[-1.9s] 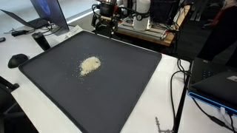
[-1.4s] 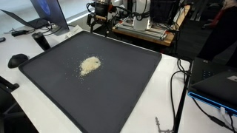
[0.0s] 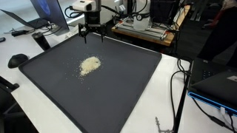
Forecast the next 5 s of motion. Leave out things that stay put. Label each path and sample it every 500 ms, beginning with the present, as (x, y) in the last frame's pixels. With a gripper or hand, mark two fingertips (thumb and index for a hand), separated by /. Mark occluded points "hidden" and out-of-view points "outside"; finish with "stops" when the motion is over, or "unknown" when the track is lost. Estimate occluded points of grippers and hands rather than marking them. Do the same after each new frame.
human hand: outside (227, 4)/(221, 9) (226, 3)/(220, 9) (225, 2)/(219, 8) (224, 2)/(218, 6) (223, 2)/(216, 7) (221, 2)/(214, 8) (221, 2)/(212, 7) (222, 3)/(213, 8) (223, 2)/(214, 7) (224, 1)/(215, 5)
gripper: (86, 43)/(101, 42) (81, 49)/(95, 46) (83, 53)/(96, 50) (85, 57)/(98, 53) (88, 58)/(99, 55) (89, 59)/(99, 56) (88, 60)/(98, 58) (88, 61)/(96, 58) (89, 61)/(94, 59) (91, 60)/(92, 60) (91, 60)/(92, 60)

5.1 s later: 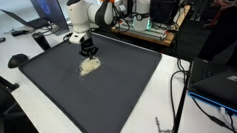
gripper: (91, 60)/(92, 60) (88, 60)/(93, 58) (82, 56)/(94, 54) (84, 52)/(97, 51) (86, 51)/(99, 53) (86, 46)/(97, 51) (90, 44)/(101, 50) (98, 45)/(109, 51) (100, 42)/(112, 52) (100, 42)/(113, 52) (89, 49)/(103, 58)

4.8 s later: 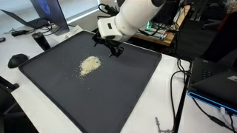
human hand: outside outside (232, 27)/(230, 38) (219, 24)/(212, 37) (207, 17)/(201, 29) (196, 5)/(190, 14) outside outside outside outside outside
gripper: (95, 46)/(108, 56) (79, 53)/(96, 59) (74, 57)/(91, 60) (74, 60)/(90, 59) (69, 61)/(84, 59) (66, 60)/(80, 56) (61, 57)/(73, 54) (58, 56)/(69, 52) (65, 50)/(75, 46) (75, 48)/(86, 45) (85, 45)/(97, 43)

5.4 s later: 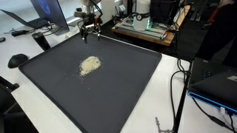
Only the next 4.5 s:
gripper: (87, 44)/(99, 41) (87, 45)/(99, 43) (87, 46)/(98, 45) (88, 48)/(99, 48) (90, 45)/(102, 46) (91, 42)/(104, 43) (91, 40)/(105, 42) (91, 41)/(105, 42) (87, 37)/(101, 38) (85, 29)/(100, 30)

